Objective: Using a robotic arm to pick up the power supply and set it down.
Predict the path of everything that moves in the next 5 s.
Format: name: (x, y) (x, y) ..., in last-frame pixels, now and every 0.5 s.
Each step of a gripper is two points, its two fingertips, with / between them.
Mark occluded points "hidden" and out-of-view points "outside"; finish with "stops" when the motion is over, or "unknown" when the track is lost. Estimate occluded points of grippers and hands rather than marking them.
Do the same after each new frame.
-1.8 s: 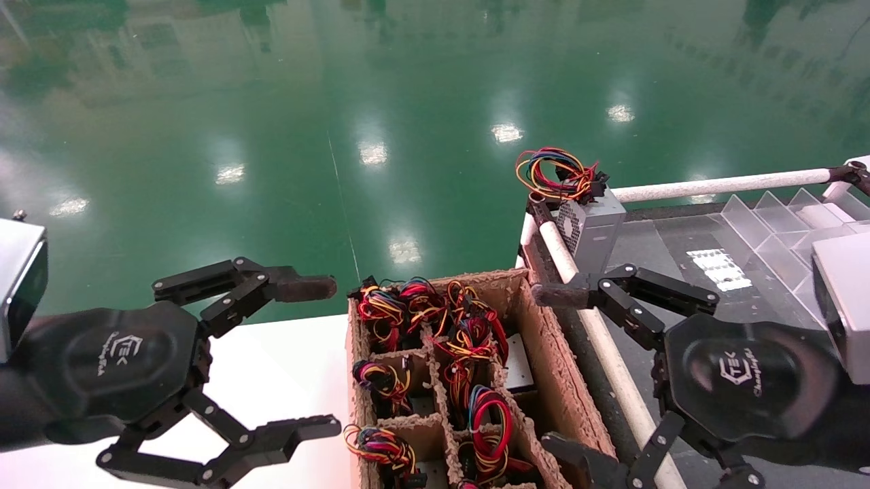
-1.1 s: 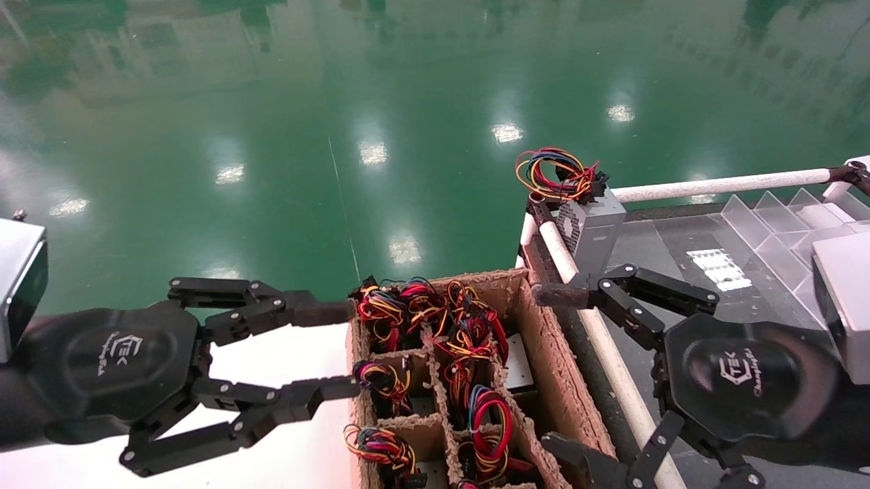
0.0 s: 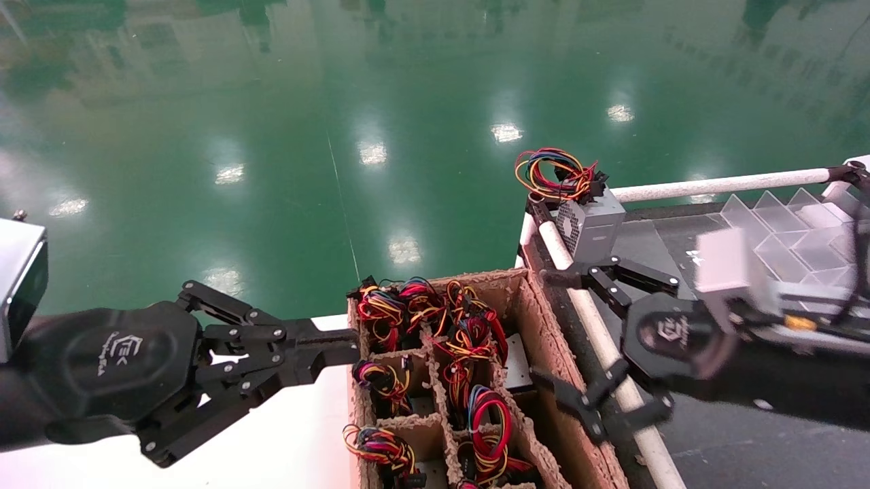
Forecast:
grey power supply with bundled cables: (495, 364) (495, 364) (495, 364) (495, 364) (495, 364) (495, 364) (496, 366) (498, 365) (503, 357) (514, 329) (517, 273)
robot's left gripper: (293, 341)/(293, 333) (290, 354)/(292, 322) (278, 383)/(284, 299) (263, 405)/(273, 285) (259, 410)/(270, 281) stops
robot's right gripper: (516, 361)/(536, 287) (503, 346)/(522, 291) (494, 346)/(506, 293) (494, 346)/(500, 292) (491, 361)/(493, 306) (491, 357)/(493, 311) (487, 350)/(488, 323) (487, 335)/(487, 327) (493, 306)/(493, 303) (504, 248)/(505, 246) (512, 177)/(514, 174)

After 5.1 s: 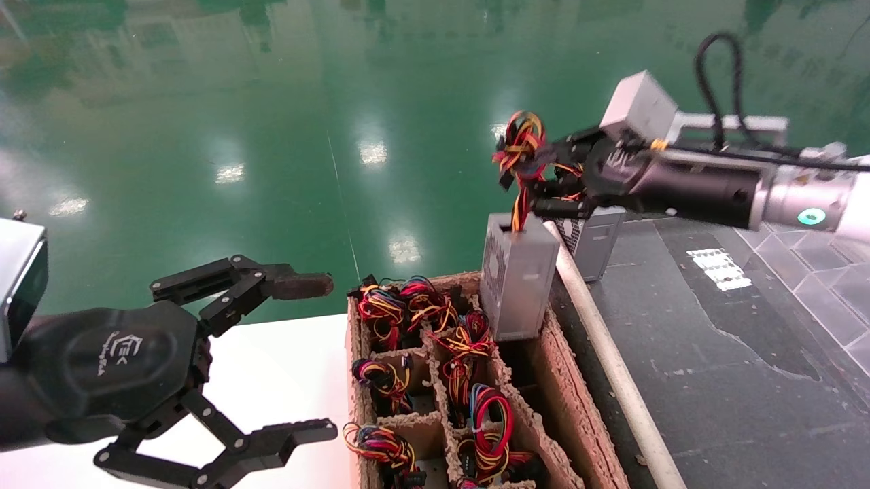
grey power supply with bundled cables: (518, 258) (546, 220) (614, 213) (663, 236) (640, 245) (649, 236) (656, 222) (652, 212) (646, 199) (641, 196) (629, 198)
robot's right gripper: (517, 159)/(518, 156) (562, 113)/(564, 110) (643, 117)/(645, 114) (679, 153)/(681, 150) (661, 161)/(663, 158) (667, 156)/(669, 153) (681, 146)/(683, 143) (664, 136)/(666, 133) (651, 125)/(653, 123) (648, 120)/(650, 118) (632, 133)/(633, 131)

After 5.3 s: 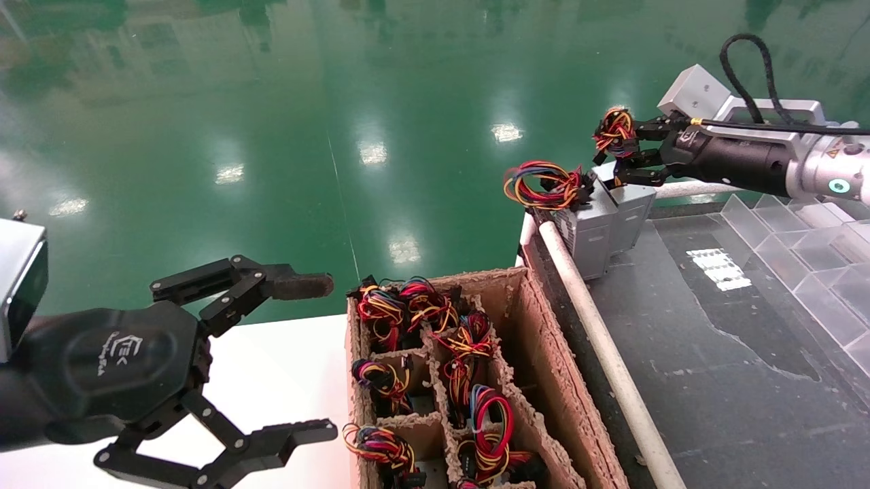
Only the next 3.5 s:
robot's right gripper: (616, 143)/(617, 141) (614, 152)/(616, 150) (622, 135)/(623, 133) (620, 139)/(622, 136) (618, 148)/(625, 139) (625, 141)/(649, 114) (642, 109)/(685, 75) (626, 121)/(672, 79)

